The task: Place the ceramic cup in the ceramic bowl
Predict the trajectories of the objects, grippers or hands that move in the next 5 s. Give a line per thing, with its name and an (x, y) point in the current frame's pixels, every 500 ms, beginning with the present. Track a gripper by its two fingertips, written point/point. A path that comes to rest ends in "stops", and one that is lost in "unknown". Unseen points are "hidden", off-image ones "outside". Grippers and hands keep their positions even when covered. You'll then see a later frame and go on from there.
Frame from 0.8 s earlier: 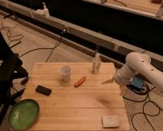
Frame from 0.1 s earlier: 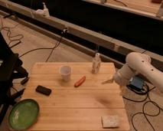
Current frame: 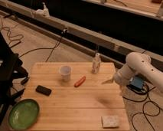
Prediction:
robot's right gripper: (119, 96)/(103, 85) (119, 96)/(103, 85) (119, 96)/(103, 85) (119, 95)/(103, 85) (105, 92)/(89, 84) (88, 85)/(72, 78) (80, 81)/(64, 73) (81, 81)/(65, 73) (81, 81)/(67, 71) (78, 80)/(65, 71) (73, 77)/(66, 73)

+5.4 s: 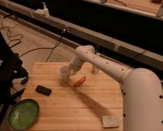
translucent white cup: (65, 73) (61, 70) (52, 72) (40, 82) (34, 89) (29, 94) (26, 99) (25, 104) (24, 107) (26, 106) (26, 105)
robot's right gripper: (70, 75)/(69, 74) (67, 71)/(66, 70) (59, 75)/(58, 74) (49, 84)/(48, 84) (43, 91)/(42, 91) (41, 93)/(40, 92) (31, 102)/(30, 102) (29, 107)/(27, 107) (34, 106)/(32, 106) (40, 105)/(27, 105) (42, 104)/(23, 103)

